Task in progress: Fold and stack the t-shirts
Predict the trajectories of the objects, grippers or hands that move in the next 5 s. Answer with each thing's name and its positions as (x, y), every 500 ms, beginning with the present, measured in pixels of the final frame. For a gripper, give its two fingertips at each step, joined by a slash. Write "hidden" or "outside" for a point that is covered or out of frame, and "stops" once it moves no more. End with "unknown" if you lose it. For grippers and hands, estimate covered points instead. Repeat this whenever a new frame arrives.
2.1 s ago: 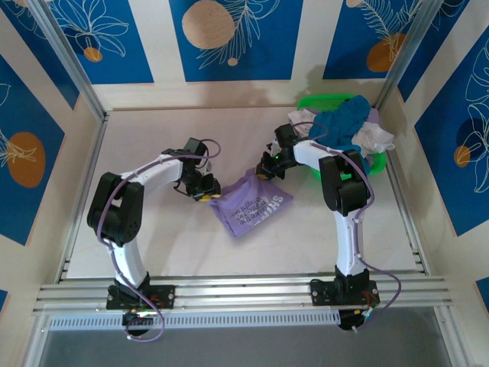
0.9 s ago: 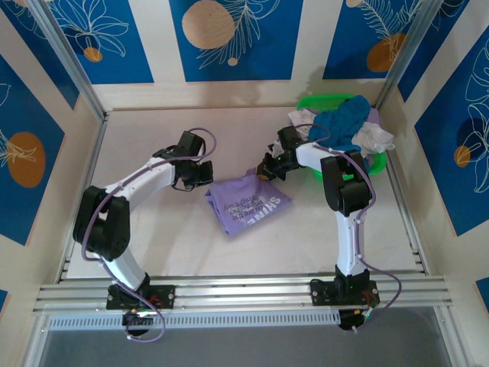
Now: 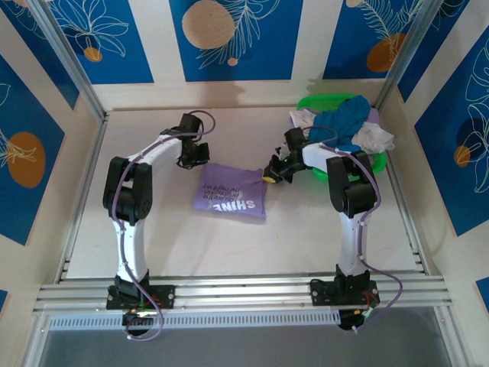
purple printed t-shirt: (231, 190) (231, 184) (232, 184) (240, 180) (241, 178) (242, 176) (242, 175) (243, 173) stops
robot's left gripper: (203, 162)/(203, 162) (214, 147)/(214, 147) (219, 156)/(219, 156) (219, 156)/(219, 156) (215, 156)/(215, 156) (206, 159)/(212, 156) (222, 163)/(229, 160) (232, 177)/(239, 175) (238, 187)/(248, 186) (236, 183)/(246, 181) (236, 183)/(245, 181)
robot's right gripper: (264, 178)/(264, 178) (266, 180)/(267, 180) (267, 177)/(268, 178) (276, 164)/(276, 164) (276, 160)/(276, 161) (269, 147)/(278, 150) (259, 164)/(267, 168) (256, 158)/(263, 162) (256, 158)/(263, 162) (258, 155)/(266, 159) (256, 176)/(263, 181)

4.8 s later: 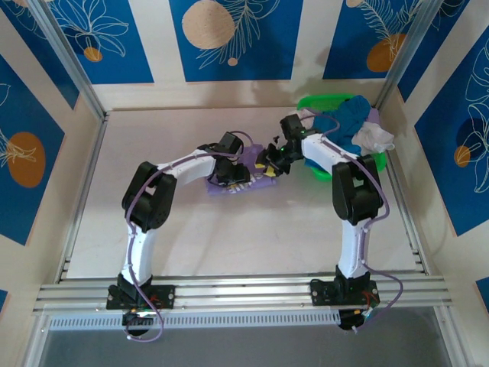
purple printed t-shirt: (241, 171) (241, 171) (239, 171) (236, 171) (222, 169) (182, 158) (180, 159) (164, 153) (144, 145) (138, 144) (138, 144)
robot's left gripper: (237, 183)/(246, 181) (226, 181)/(237, 179) (215, 188)/(230, 187) (229, 165)/(251, 165) (214, 173)/(235, 176) (169, 157)/(191, 161) (175, 167)/(197, 169) (160, 162)/(182, 164) (139, 149)/(162, 153) (129, 141)/(153, 144) (139, 131)/(169, 130)
robot's right gripper: (257, 166)/(264, 171) (256, 175)/(263, 180) (256, 170)/(263, 175) (276, 156)/(286, 163) (284, 156)/(294, 163) (293, 155)/(303, 162) (294, 156)/(303, 163) (293, 156)/(303, 164) (286, 160)/(297, 168) (282, 156)/(299, 166) (294, 152)/(317, 158)

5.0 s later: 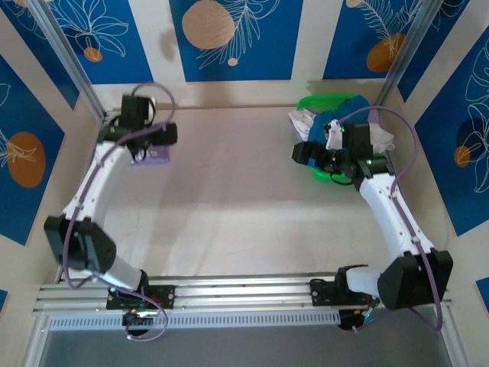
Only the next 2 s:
robot's left gripper: (140, 133)/(169, 132) (137, 178)/(166, 179) (139, 179)/(166, 179) (141, 179)/(168, 180) (142, 174)/(169, 174)
robot's right gripper: (295, 152)/(318, 158) (302, 165)/(327, 165) (310, 163)/(335, 161) (311, 164)/(336, 161) (311, 160)/(336, 157)

